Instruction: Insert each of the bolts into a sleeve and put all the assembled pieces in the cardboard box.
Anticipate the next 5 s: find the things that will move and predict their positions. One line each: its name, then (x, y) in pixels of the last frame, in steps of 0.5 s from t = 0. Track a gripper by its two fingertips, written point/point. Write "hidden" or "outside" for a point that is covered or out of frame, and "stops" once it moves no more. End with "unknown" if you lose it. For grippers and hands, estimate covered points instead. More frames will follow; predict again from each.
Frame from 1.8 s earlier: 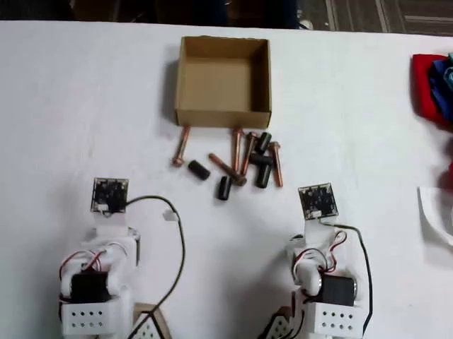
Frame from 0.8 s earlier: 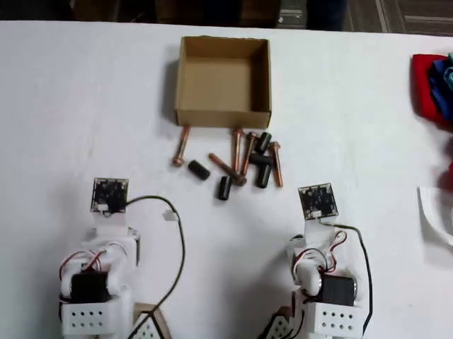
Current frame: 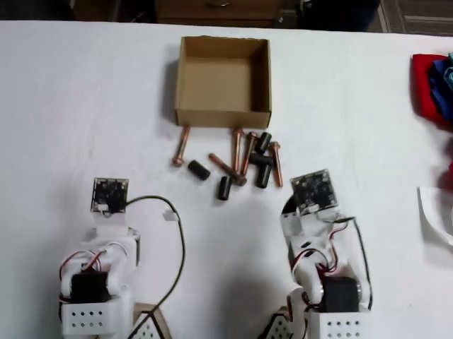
black sleeve: (263, 176) (263, 176) (263, 176) (261, 176) (264, 176) (274, 166) hidden hidden hidden hidden hidden
left gripper: (116, 238)/(125, 238) (116, 238)/(125, 238) (116, 238)/(125, 238) (116, 238)/(125, 238) (116, 238)/(125, 238) (116, 238)/(125, 238) (116, 238)/(125, 238) (108, 226)/(117, 226) (73, 183)/(82, 182) (99, 156)/(113, 157) (143, 152)/(160, 155)
right gripper: (293, 196)/(303, 194) (273, 189)/(287, 184) (253, 182)/(271, 174) (250, 182)/(268, 177) (256, 178)/(272, 175) (267, 167)/(281, 164) (283, 186)/(298, 182) (291, 208)/(308, 203) (292, 213)/(308, 207) (292, 213)/(308, 207) (300, 212)/(316, 206)

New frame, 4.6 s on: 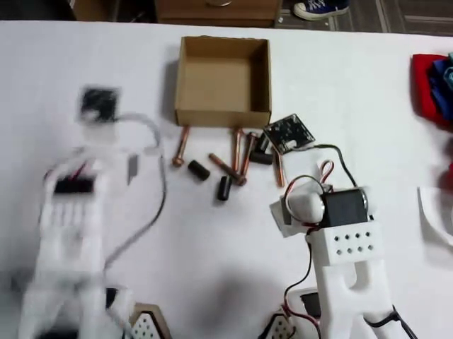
copper bolt: (181, 147) (181, 147) (183, 145) (184, 145) (170, 163) (160, 172) (156, 178) (157, 186) (158, 186) (154, 182) (153, 177)
left gripper: (108, 153)/(123, 154) (151, 152)/(169, 156) (171, 151)/(188, 156) (175, 152)/(188, 157) (163, 171)/(170, 172) (144, 179)/(150, 181) (135, 183)/(146, 190) (141, 186)/(162, 195) (152, 189)/(171, 184) (144, 196)/(160, 187) (146, 190)/(159, 180)
right gripper: (292, 213)/(308, 207) (302, 211)/(318, 206) (308, 210)/(324, 206) (309, 210)/(325, 206) (309, 208)/(325, 204) (309, 206)/(325, 202) (309, 204)/(325, 200) (309, 203)/(325, 199) (306, 209)/(323, 205) stops

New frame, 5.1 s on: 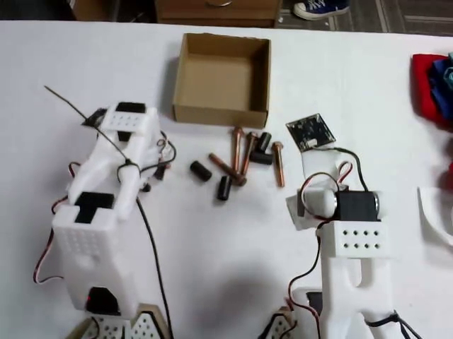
copper bolt: (152, 176) (146, 162) (147, 163) (147, 164) (148, 165) (147, 168) (146, 171) (145, 173) hidden hidden hidden
left gripper: (146, 189)/(159, 179) (143, 171)/(145, 162) (135, 168)/(137, 158) (137, 173)/(138, 161) (138, 175)/(143, 164) (139, 175)/(146, 166) (140, 174)/(149, 169) (141, 174)/(153, 171) (147, 173)/(159, 174) (153, 172)/(165, 177) (158, 167)/(170, 173)

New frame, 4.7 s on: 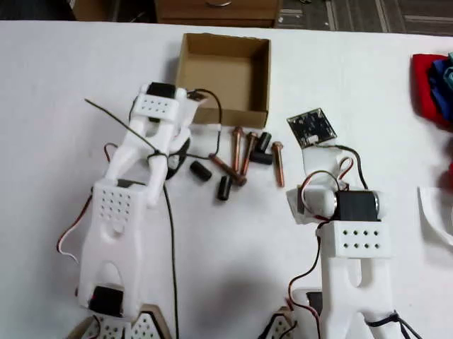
copper bolt: hidden hidden hidden hidden hidden (158, 131) (173, 115) (215, 124) (249, 121) (249, 121) (249, 136)
left gripper: (155, 172)/(167, 179) (161, 163)/(172, 170) (166, 155)/(176, 161) (172, 147)/(181, 153) (163, 136)/(173, 139) (153, 117)/(165, 117) (160, 103)/(177, 101) (197, 109)/(216, 109) (236, 104)/(253, 108) (237, 103)/(255, 107) (238, 122)/(266, 132)
right gripper: (306, 198)/(323, 194) (306, 198)/(323, 194) (306, 198)/(323, 194) (306, 198)/(323, 194) (305, 189)/(321, 185) (283, 174)/(299, 170) (248, 157)/(265, 153) (242, 153)/(260, 149) stops

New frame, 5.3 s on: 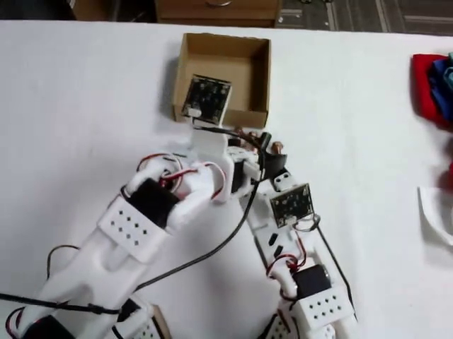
copper bolt: (250, 148) (253, 154) (270, 128) (251, 52) (247, 49) (250, 69) (252, 88) (252, 91) (253, 91) (255, 92) (258, 93)
black sleeve: (252, 157) (252, 157) (270, 125) (251, 47) hidden hidden hidden hidden hidden hidden hidden
left gripper: (241, 141)/(286, 157) (230, 112)/(277, 125) (123, 143)/(160, 150) (99, 166)/(116, 167) (99, 173)/(110, 173) (99, 177)/(110, 177) (99, 181)/(110, 181) stops
right gripper: (241, 154)/(260, 150) (241, 154)/(259, 150) (260, 119)/(281, 116) (240, 41)/(261, 39) (237, 41)/(256, 39) (241, 63)/(258, 61) (244, 85)/(259, 82) (244, 92)/(261, 90) (246, 96)/(264, 94) (259, 99)/(277, 98) (272, 103)/(290, 102)

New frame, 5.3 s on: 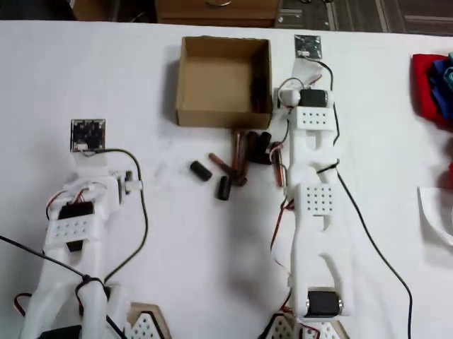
left gripper: (99, 182)/(110, 182) (99, 182)/(109, 182) (98, 182)/(109, 182) (92, 182)/(102, 182) (85, 182)/(96, 181) stops
right gripper: (280, 105)/(298, 104) (303, 92)/(320, 93) (310, 82)/(328, 83) (236, 144)/(253, 137) (205, 172)/(221, 162) (195, 176)/(211, 165) (193, 173)/(209, 162) (191, 172)/(206, 162) (177, 182)/(191, 171) (186, 176)/(200, 166) (195, 170)/(208, 161)

